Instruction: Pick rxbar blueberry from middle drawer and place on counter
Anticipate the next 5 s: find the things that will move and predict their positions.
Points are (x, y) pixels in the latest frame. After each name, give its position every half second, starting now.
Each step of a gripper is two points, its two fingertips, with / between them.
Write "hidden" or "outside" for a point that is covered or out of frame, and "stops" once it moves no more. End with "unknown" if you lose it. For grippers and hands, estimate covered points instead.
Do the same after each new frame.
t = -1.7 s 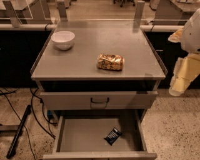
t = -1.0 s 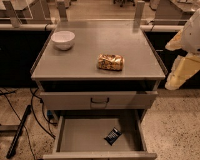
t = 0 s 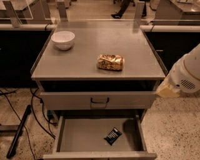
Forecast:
robot gripper with yellow fingers: (158, 94)/(157, 91) (148, 113)/(146, 110) (143, 122)/(142, 119) (142, 125)/(141, 122) (137, 128)/(136, 126) (130, 134)/(129, 130) (126, 135)/(125, 132) (123, 135)/(122, 133) (119, 135)/(119, 133) (118, 136)/(118, 134) (115, 139)/(120, 132)

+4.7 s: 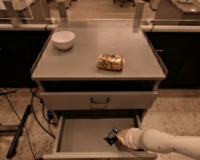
robot gripper with yellow fingers: (117, 137)/(117, 134) (115, 140)/(121, 131) (112, 144)/(126, 129) (111, 144)/(127, 128) (112, 140)/(122, 129) (107, 146)/(125, 127) (105, 148)/(124, 126) (103, 147)/(121, 127) (103, 145)/(120, 127) (104, 144)/(120, 127) (105, 142)/(119, 128)

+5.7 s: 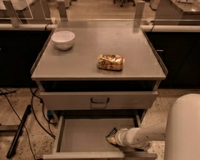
blue rxbar snack bar: (113, 136) (115, 133) (116, 124) (120, 120) (120, 119) (123, 122) (126, 125) (129, 127) (129, 125) (130, 121) (130, 108)
robot gripper with yellow fingers: (107, 139)/(118, 129) (109, 136)/(119, 126) (110, 128)/(117, 116) (115, 124)/(121, 112) (115, 124)/(121, 112) (118, 126)/(123, 114) (121, 129)/(125, 116) (124, 132)/(127, 118) (124, 131)/(126, 116) (124, 126)/(126, 111) (125, 115)/(126, 99)

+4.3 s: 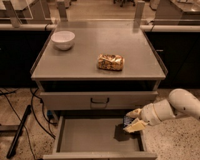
blue rxbar snack bar: (129, 125) (130, 112) (130, 100) (130, 88) (130, 76) (129, 67) (125, 62) (120, 61) (119, 60) (122, 61) (125, 63)
orange soda can: (111, 62) (111, 62) (111, 62) (111, 62) (111, 62) (111, 62) (107, 63) (103, 63) stops
robot gripper with yellow fingers: (124, 129)/(126, 115) (124, 118)/(126, 103) (125, 108)/(126, 91) (125, 97)/(126, 79) (124, 84)/(125, 67) (123, 74)/(125, 58) (120, 70)/(123, 54) (115, 68)/(118, 53) (113, 67)/(117, 52) (116, 67)/(120, 53) (120, 68)/(124, 55)

